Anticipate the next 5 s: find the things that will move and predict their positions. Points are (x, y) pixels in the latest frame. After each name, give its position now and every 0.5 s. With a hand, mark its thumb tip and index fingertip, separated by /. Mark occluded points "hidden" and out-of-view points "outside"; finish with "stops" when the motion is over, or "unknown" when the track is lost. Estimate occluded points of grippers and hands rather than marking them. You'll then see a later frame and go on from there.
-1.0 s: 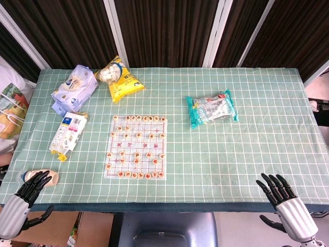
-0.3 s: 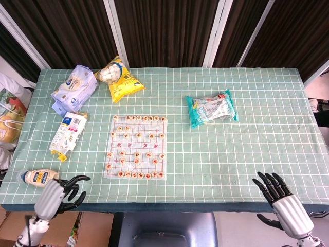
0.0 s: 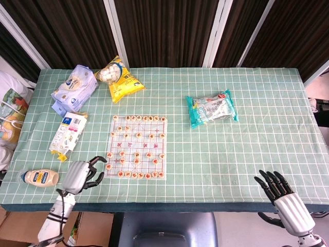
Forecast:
round wooden xiangqi piece with red character: (122, 161) (122, 161) (122, 161) (122, 161) (122, 161) (122, 160) (123, 160) (128, 156) (133, 154) (137, 155) (138, 155)
left robot hand: (103, 172)/(107, 162) (123, 166)/(126, 155) (123, 164)/(126, 155) (123, 164)/(125, 157) (123, 164)/(124, 157) (122, 164)/(124, 157) (122, 163)/(124, 157) (128, 160)/(130, 153) (133, 158)/(134, 151) (136, 158)/(138, 152) (138, 159)/(139, 152)
right robot hand: (258, 213)/(254, 177) (260, 212)/(257, 175) (262, 211)/(260, 175) (263, 211)/(260, 175) (263, 212)/(261, 175) (263, 212)/(261, 176) (262, 212)/(260, 176) (262, 213)/(260, 176) (263, 212)/(261, 176) stops

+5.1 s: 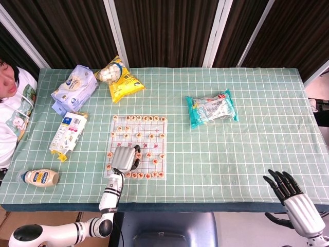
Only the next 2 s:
left robot hand: (138, 159)/(139, 152) (136, 158)/(138, 151) (136, 158)/(138, 150) (134, 157)/(138, 145) (76, 193)/(73, 165)

